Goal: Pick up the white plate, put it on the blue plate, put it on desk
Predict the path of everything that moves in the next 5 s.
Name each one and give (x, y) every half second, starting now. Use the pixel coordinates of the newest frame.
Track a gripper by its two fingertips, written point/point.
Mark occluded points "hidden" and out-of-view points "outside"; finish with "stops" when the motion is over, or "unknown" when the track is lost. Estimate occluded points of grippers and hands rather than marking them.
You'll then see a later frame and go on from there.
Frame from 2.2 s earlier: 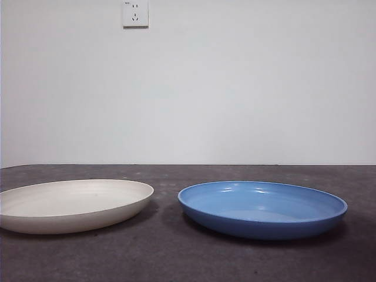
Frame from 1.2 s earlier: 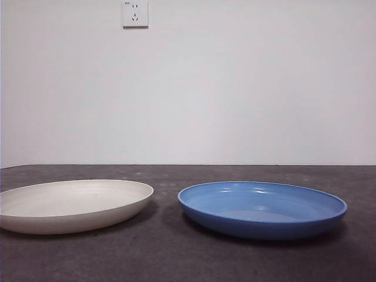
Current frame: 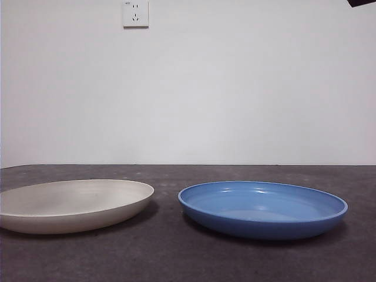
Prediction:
white plate: (70, 206) (70, 206) (70, 206) (70, 206) (70, 206) (70, 206) (70, 206) (70, 206) (70, 206) (79, 188) (91, 164)
left gripper: outside (32, 26)/(31, 29) (28, 30)/(26, 34) (30, 45)/(13, 56) (38, 77)/(0, 99) (39, 146)/(0, 170) (47, 158)/(0, 181) (51, 170)/(0, 191) (26, 192)/(2, 192) (24, 180)/(9, 180) (25, 162)/(17, 163)
right gripper: (348, 1)/(352, 6) (358, 15)/(362, 20) (366, 26)/(370, 31) (367, 29)/(371, 34) (366, 29)/(369, 34) (363, 28)/(366, 33) (363, 28)/(366, 33) (363, 28)/(367, 33) (363, 28)/(367, 33) (367, 27)/(371, 32) (373, 26)/(375, 31)

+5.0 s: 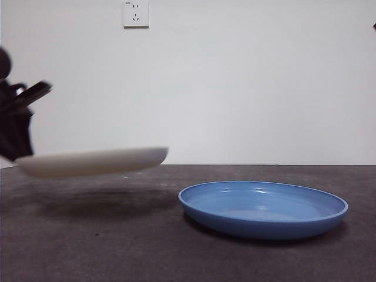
white plate: (92, 163) (166, 129) (246, 149) (257, 174) (259, 188) (263, 191) (261, 195) (258, 198) stops
left gripper: (25, 162)/(18, 163) (105, 124)/(96, 126) (177, 142)/(168, 143) (187, 163)/(178, 164) (189, 174)/(180, 174) (193, 176)/(182, 175) (202, 172)/(179, 179) (213, 156)/(168, 177) (200, 115)/(149, 142) (182, 29)/(128, 73) outside

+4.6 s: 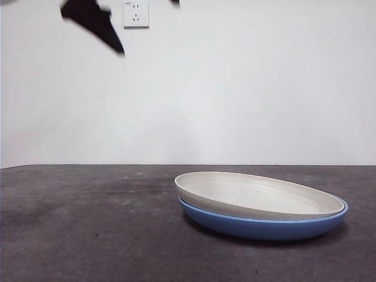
white plate: (258, 198) (258, 198) (258, 198) (258, 198) (258, 198) (258, 198) (258, 198) (258, 200) (258, 200) (235, 174) (181, 163)
blue plate: (262, 210) (262, 210) (262, 210) (262, 210) (262, 210) (262, 210) (262, 210) (262, 212) (262, 212) (240, 185) (186, 175)
right gripper: outside outside outside (347, 39)/(375, 73) (311, 116)/(359, 150) (290, 167)/(348, 200) (291, 182)/(342, 207) (306, 195)/(336, 205) (320, 202)/(333, 201) (297, 172)/(310, 169) (249, 161)/(260, 159)

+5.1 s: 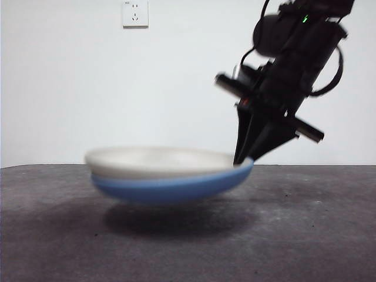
white plate: (167, 166) (176, 195) (180, 197) stops
blue plate: (172, 179) (179, 205) (183, 209) stops
right gripper: (236, 164)/(248, 163) (243, 192)/(254, 189) (243, 196)/(272, 202) (240, 106)/(299, 124) (300, 0)/(355, 29) outside outside outside outside outside outside

